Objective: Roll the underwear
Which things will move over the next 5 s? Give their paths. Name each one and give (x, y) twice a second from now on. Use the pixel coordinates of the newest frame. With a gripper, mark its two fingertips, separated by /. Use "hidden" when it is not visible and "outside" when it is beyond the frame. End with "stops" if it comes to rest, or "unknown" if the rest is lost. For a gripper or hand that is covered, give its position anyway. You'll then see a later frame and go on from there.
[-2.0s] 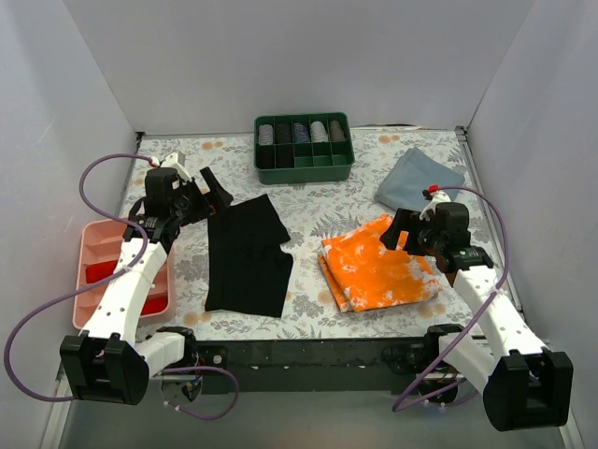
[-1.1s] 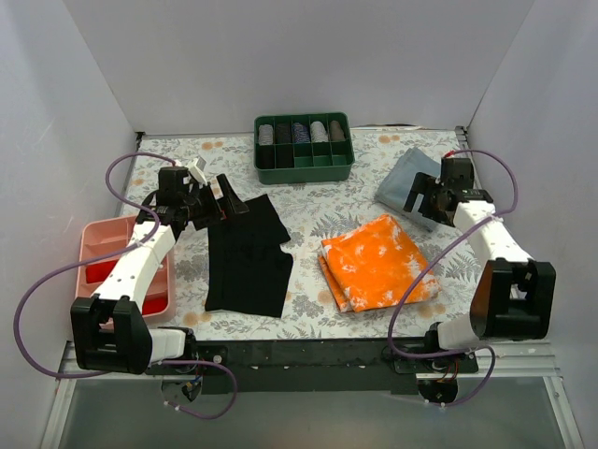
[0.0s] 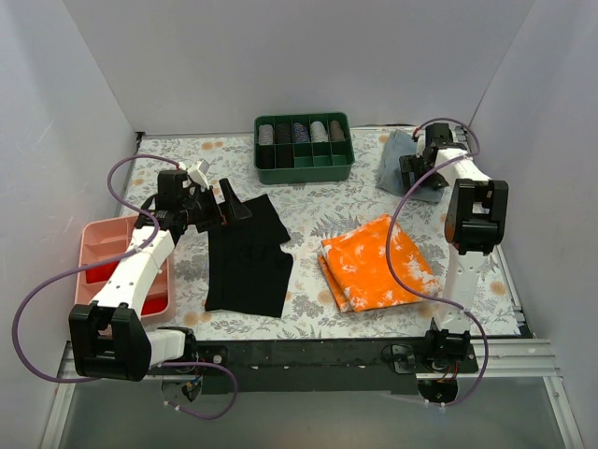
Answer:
orange and white folded cloth: (377, 266) (377, 266) (376, 267) (382, 268) (405, 265) (413, 265) (415, 263) (433, 257) (441, 254) (445, 251) (446, 250)
robot's left gripper: (225, 222)/(250, 213) (224, 224)/(250, 216) (224, 223)/(249, 214) (225, 232)/(250, 222) (224, 235)/(249, 225) (225, 235)/(249, 225) (225, 235)/(250, 225) (225, 236)/(250, 225) (226, 240)/(250, 229) (222, 257)/(246, 240) (238, 229)/(261, 214)
robot's right gripper: (407, 192)/(434, 189) (411, 182)/(439, 175) (376, 189)/(405, 186) (351, 263)/(375, 269) (390, 248)/(416, 263) (374, 243)/(398, 251) (367, 254)/(388, 268) (396, 237)/(419, 253) (394, 226)/(418, 238) (360, 231)/(384, 233) (351, 238)/(374, 240)

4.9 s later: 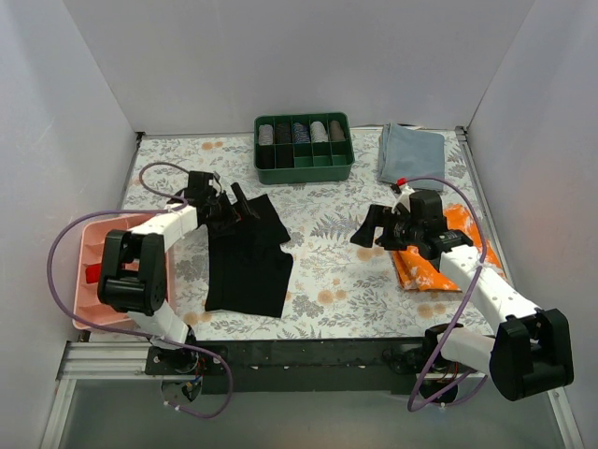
black underwear: (248, 256) (257, 262) (278, 276) (278, 276) (278, 276) (295, 266) (308, 263) stops
robot's left gripper: (234, 232)/(258, 217) (269, 234)/(294, 224) (305, 250)/(328, 252) (254, 264)/(283, 256) (244, 289)/(272, 274) (253, 270)/(283, 260) (271, 247)/(300, 241) (239, 224)/(266, 214) (241, 235)/(266, 223) (251, 235)/(264, 229) (254, 232)/(262, 228)
robot's right gripper: (351, 238)/(374, 241) (362, 238)/(388, 244) (375, 230)/(400, 238) (332, 231)/(350, 234) (310, 236)/(328, 238) (323, 241)/(345, 245) (350, 267)/(372, 273) (359, 219)/(377, 224) (353, 220)/(367, 223) (354, 223)/(367, 226) (354, 222)/(361, 223)

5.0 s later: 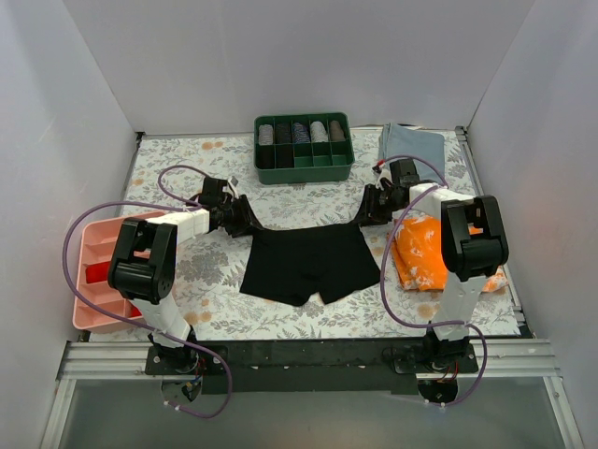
black underwear: (310, 263) (310, 263) (308, 257) (304, 275) (303, 278) (307, 260) (307, 256) (307, 256) (307, 256) (306, 256) (303, 254)
robot's left gripper: (255, 232)/(262, 228) (260, 229)/(262, 228) (255, 213)/(257, 213) (244, 239)/(245, 239) (252, 242)/(253, 241) (251, 224)/(256, 222) (237, 214)/(256, 206) (249, 267)/(253, 264) (248, 280)/(250, 278) (248, 282)/(249, 280) (244, 288)/(246, 285)
robot's right gripper: (353, 222)/(361, 223) (352, 225)/(352, 225) (359, 213)/(359, 213) (357, 240)/(357, 240) (356, 239)/(356, 239) (353, 218)/(353, 218) (358, 197)/(370, 200) (298, 232)/(298, 232) (263, 227)/(263, 227) (263, 230)/(263, 230) (257, 225)/(257, 225)

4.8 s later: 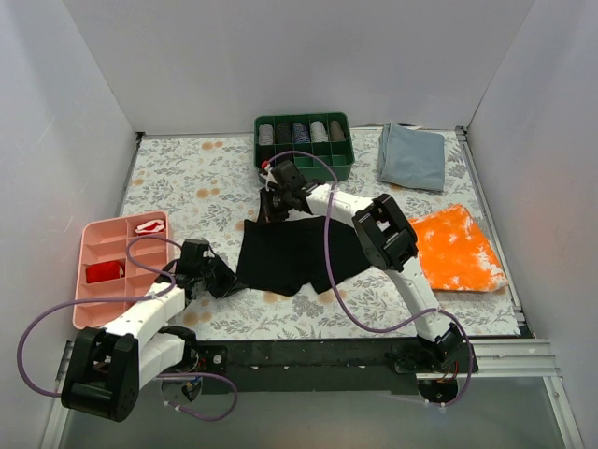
robot's left gripper: (245, 285)/(247, 284) (239, 249)/(250, 239) (257, 235)/(261, 232) (253, 237)/(257, 235) (248, 235)/(253, 233) (245, 216)/(267, 204) (246, 223)/(269, 210) (249, 225)/(272, 213) (248, 240)/(270, 226) (248, 240)/(270, 224) (235, 246)/(259, 229)
robot's right gripper: (258, 225)/(258, 225) (273, 219)/(275, 218) (335, 257)/(336, 257) (347, 282)/(347, 282) (341, 287)/(342, 287) (365, 254)/(375, 256) (366, 258)/(376, 260) (366, 261)/(373, 263) (364, 264)/(366, 265) (364, 272)/(364, 272) (359, 273)/(361, 273)

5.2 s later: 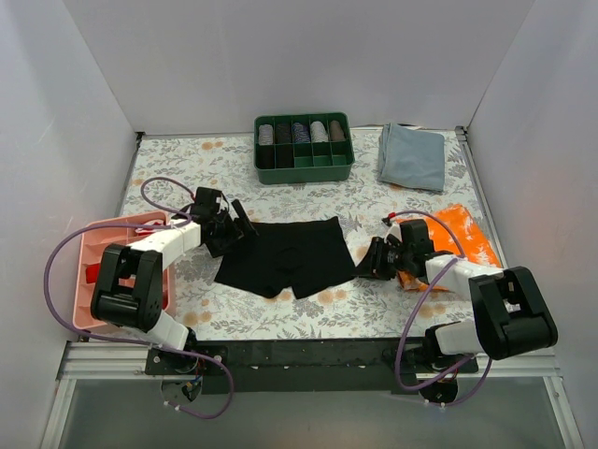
black underwear: (287, 256) (287, 256) (287, 256) (287, 256) (287, 256) (287, 256) (287, 256) (287, 256) (290, 256) (306, 256) (326, 257)
robot's left gripper: (231, 250)/(256, 233) (250, 197)/(274, 182) (314, 207)/(329, 203) (325, 212)/(338, 209) (331, 219)/(344, 216) (333, 222)/(346, 218) (332, 224)/(343, 221) (335, 226)/(340, 224) (339, 226)/(340, 225) (349, 219)/(350, 218) (365, 211)/(367, 210)
robot's right gripper: (353, 271)/(359, 273) (353, 257)/(361, 260) (354, 263)/(362, 265) (355, 270)/(362, 272) (353, 270)/(360, 272) (351, 267)/(358, 269) (350, 266)/(357, 268) (350, 267)/(354, 268) (352, 267)/(352, 267) (377, 253)/(377, 253) (388, 245)/(388, 245)

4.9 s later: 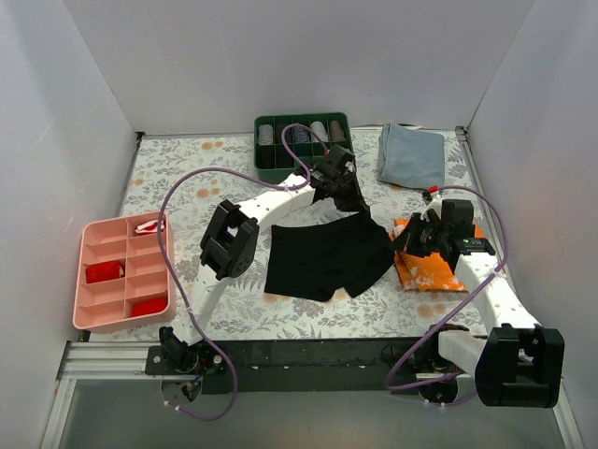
black underwear: (327, 256) (321, 258) (310, 257) (303, 260) (301, 262) (298, 263) (298, 263) (294, 261) (299, 264) (303, 267) (308, 270)
robot's left gripper: (365, 210)/(367, 209) (356, 209)/(358, 208) (314, 206)/(315, 205) (292, 212)/(293, 211) (283, 219)/(284, 218) (276, 222)/(277, 221) (271, 229)/(272, 228) (262, 229)/(278, 219) (252, 225)/(273, 211) (252, 263)/(267, 251) (256, 273)/(269, 264)
robot's right gripper: (390, 245)/(390, 245) (368, 247)/(368, 247) (330, 253)/(330, 253) (300, 260)/(300, 260) (285, 262)/(285, 262) (272, 265)/(272, 265) (270, 276)/(270, 276) (265, 278)/(275, 275) (314, 246)/(315, 246) (315, 259)/(315, 259) (330, 282)/(330, 282)

